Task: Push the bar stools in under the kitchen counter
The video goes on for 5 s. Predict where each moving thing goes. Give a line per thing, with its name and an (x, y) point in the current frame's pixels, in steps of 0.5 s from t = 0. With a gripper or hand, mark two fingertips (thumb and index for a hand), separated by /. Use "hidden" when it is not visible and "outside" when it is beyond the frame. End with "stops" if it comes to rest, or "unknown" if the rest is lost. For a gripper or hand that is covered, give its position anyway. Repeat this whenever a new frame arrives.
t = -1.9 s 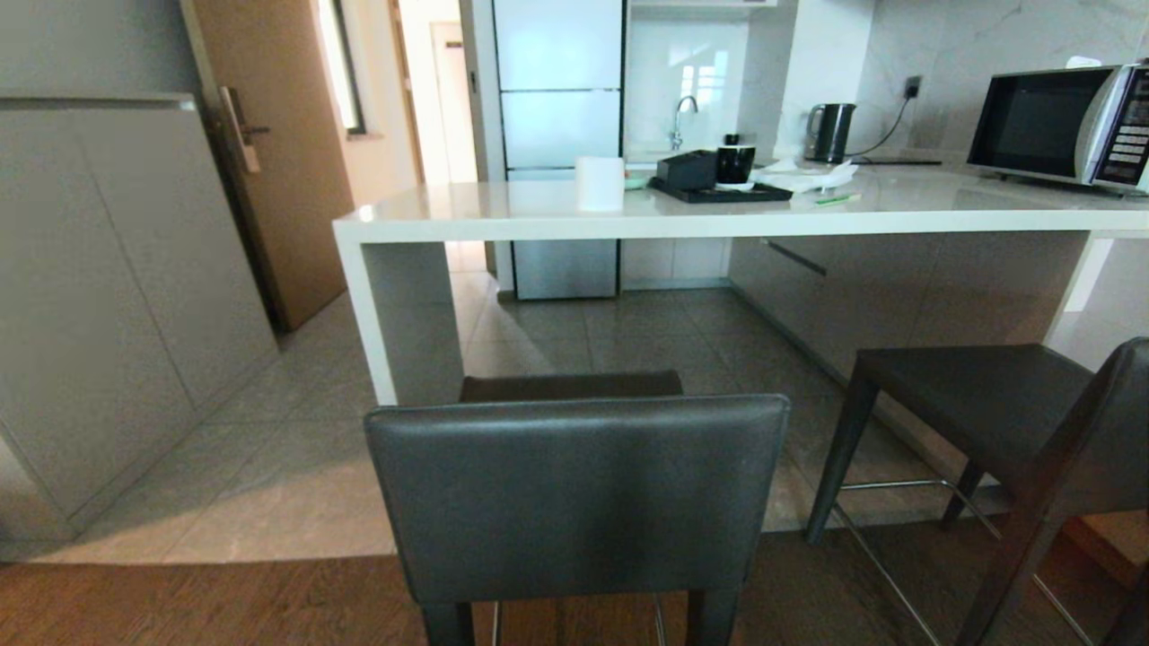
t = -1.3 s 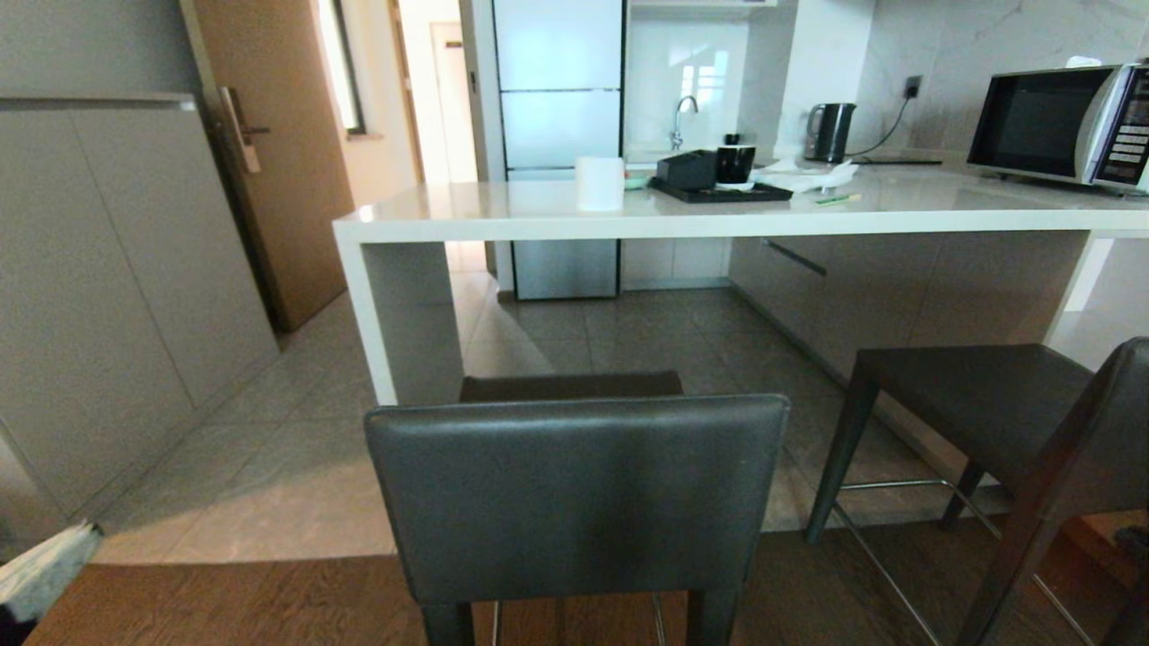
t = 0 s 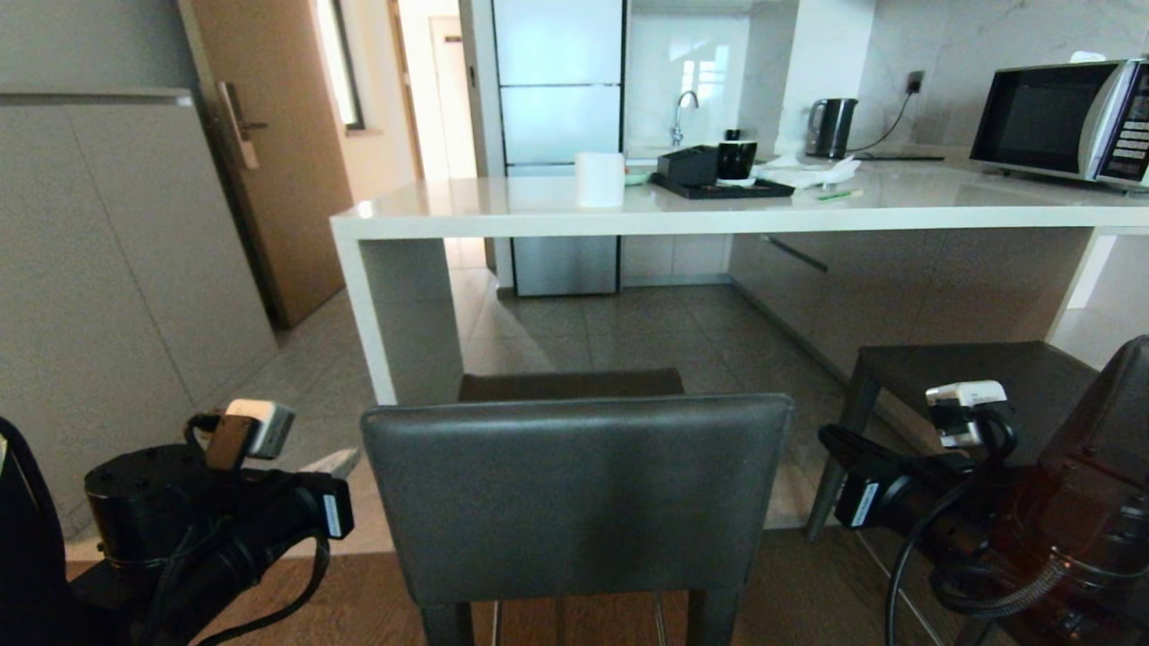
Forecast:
dark leather bar stool: (576, 510) (578, 509) (580, 508) (582, 508) (593, 510) (606, 509) (602, 519) (581, 528) (592, 528) stops
dark leather bar stool: (1014, 458) (1014, 458) (1014, 458) (1014, 458) (1046, 483) (1070, 502) stops
left gripper: (356, 447)/(359, 458) (376, 439)/(380, 450) (392, 437)/(396, 448) (398, 440)/(402, 450) (399, 433)/(402, 444) (397, 431)/(400, 441) (392, 441)/(396, 452) (380, 458)/(385, 469) (343, 450)/(347, 461) (344, 461)/(350, 473) (379, 476)/(384, 488)
right gripper: (824, 425)/(819, 436) (811, 419)/(806, 430) (798, 419)/(793, 430) (797, 422)/(792, 432) (796, 419)/(790, 430) (797, 421)/(791, 432) (791, 426)/(786, 437) (774, 421)/(769, 432) (800, 405)/(794, 416) (812, 398)/(807, 409) (806, 397)/(801, 407)

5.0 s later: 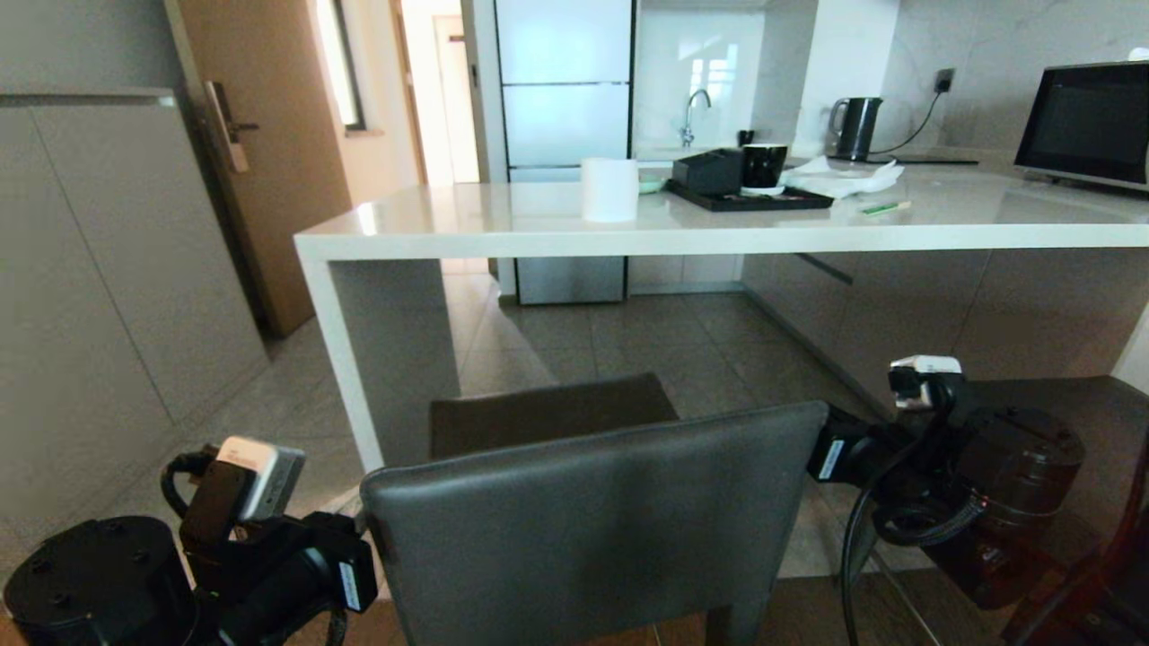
dark leather bar stool: (592, 528) (587, 517) (585, 508) (585, 508) (585, 508) (583, 507) (572, 502) (568, 502) stops
left gripper: (379, 476)/(384, 488) (407, 449)/(411, 459) (417, 440)/(420, 450) (410, 440)/(413, 450) (409, 440)/(413, 450) (408, 439)/(412, 450) (404, 436)/(407, 447) stops
right gripper: (806, 397)/(801, 407) (776, 418)/(770, 429) (767, 427)/(761, 438) (797, 412)/(792, 423) (805, 412)/(799, 423) (767, 407)/(762, 418) (737, 406)/(732, 416) (733, 406)/(727, 416) stops
hand on the left: outside outside outside (417, 160)/(413, 165) (374, 166)/(369, 172) (344, 172)/(339, 179) (326, 182)/(320, 189) (267, 210)/(258, 217) (215, 235)/(205, 242) outside outside
hand on the right: outside outside outside (463, 165)/(467, 170) (428, 164)/(433, 169) (429, 168)/(433, 175) (417, 182)/(423, 189) (381, 200)/(390, 209) (350, 215)/(361, 226) outside outside

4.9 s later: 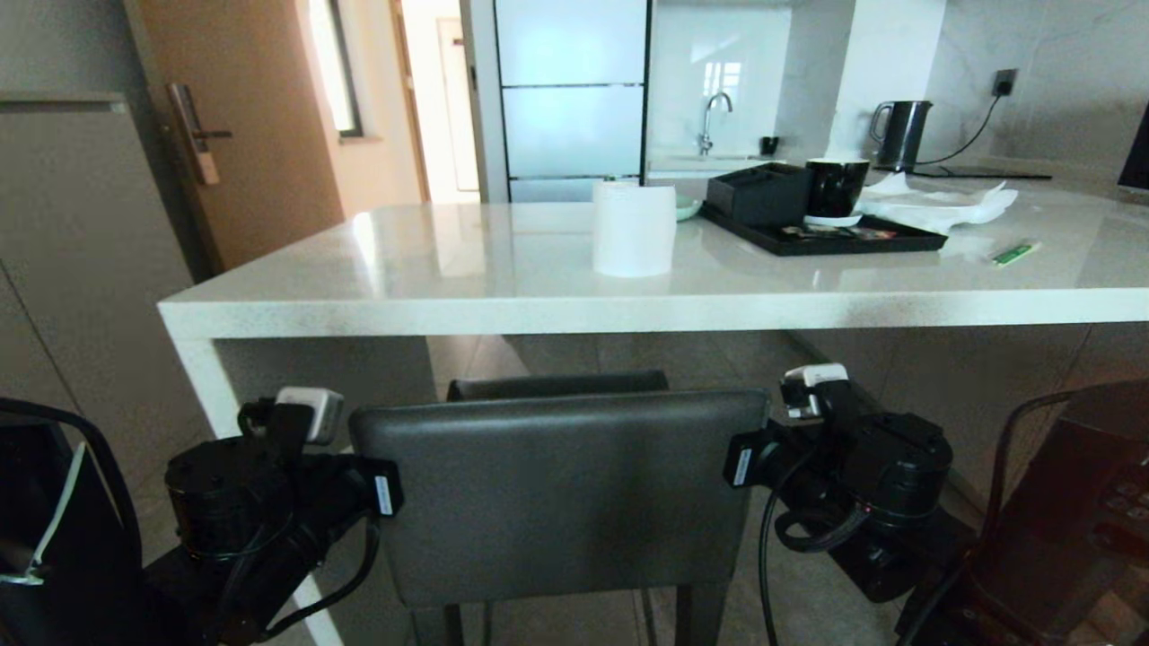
left gripper: (397, 440)/(400, 450) (397, 441)/(400, 452) (393, 461)/(397, 472) (320, 435)/(326, 448) (247, 409)/(254, 423) (158, 391)/(167, 408) (13, 391)/(23, 411) outside outside outside outside
right gripper: (725, 409)/(720, 420) (726, 416)/(721, 426) (736, 431)/(731, 441) (843, 422)/(836, 433) (950, 413)/(942, 425) (1054, 407)/(1045, 420) outside outside outside outside outside

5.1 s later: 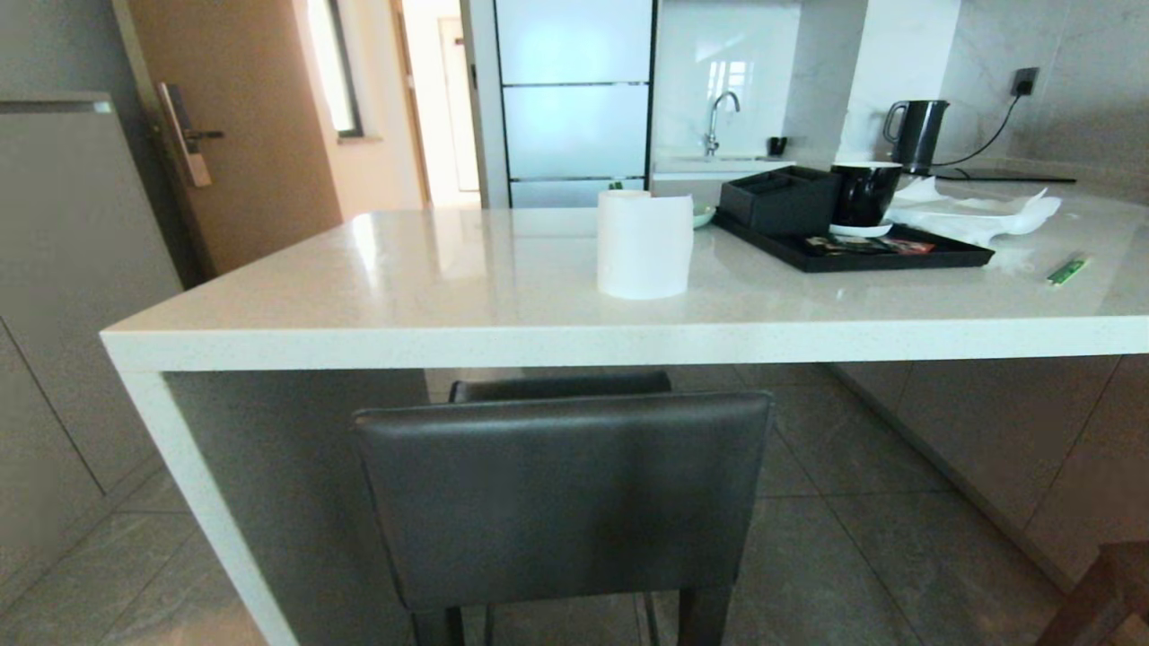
dark leather bar stool: (564, 508) (564, 475) (564, 436) (564, 411) (548, 397) (510, 397) (472, 397) (445, 396) (421, 395) stops
dark leather bar stool: (1113, 610) (1090, 572) (1066, 538) (1053, 513) (1038, 499) (1022, 505) (1006, 510) (993, 514) (980, 516) (965, 513) (961, 513)

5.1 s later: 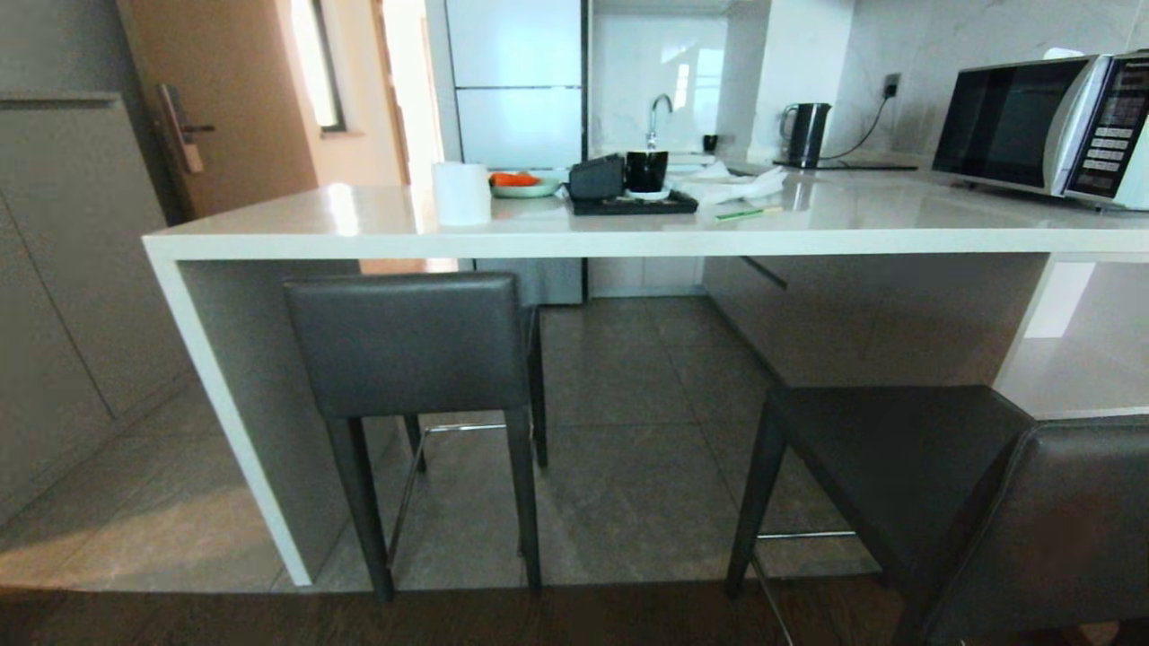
dark leather bar stool: (420, 386) (374, 386) (328, 386) (290, 386) (257, 386) stops
dark leather bar stool: (960, 513) (925, 516) (889, 519) (855, 513) (826, 508) stops

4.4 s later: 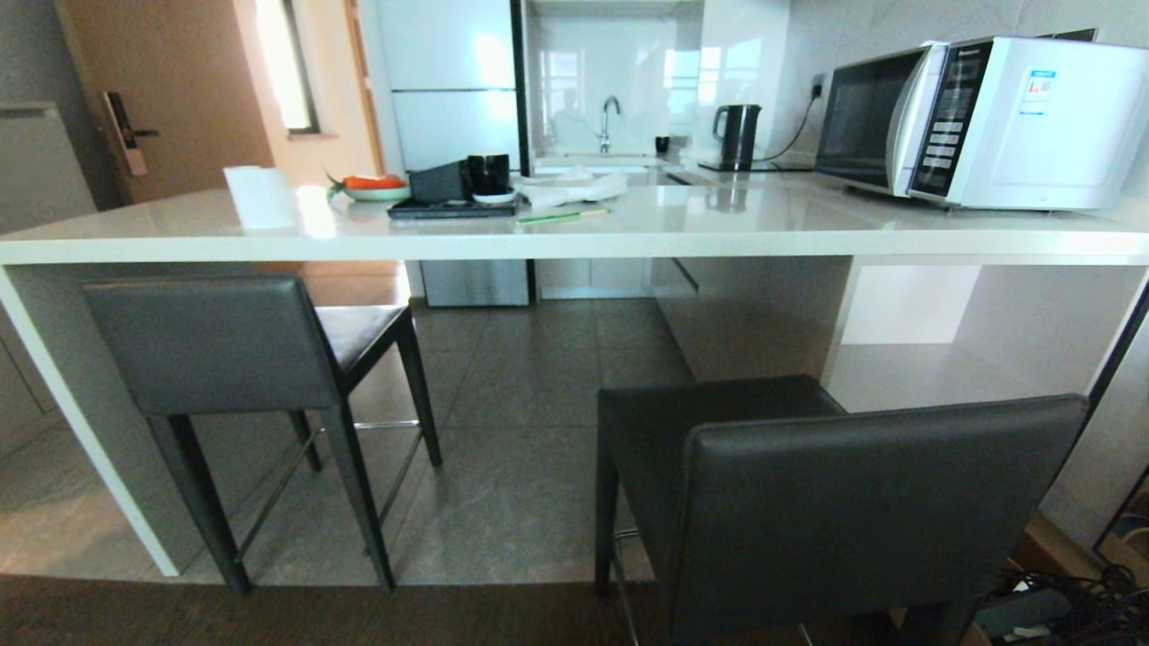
dark leather bar stool: (826, 508) (826, 508) (826, 508) (826, 508) (826, 508) (826, 508) (826, 508) (800, 513) (769, 509) (775, 509) (792, 510)
right gripper: outside outside outside outside outside outside (1084, 404)/(1079, 415) (1043, 432)/(1038, 443) (992, 431)/(987, 442) (991, 439)/(985, 450) (1005, 449)/(1000, 459)

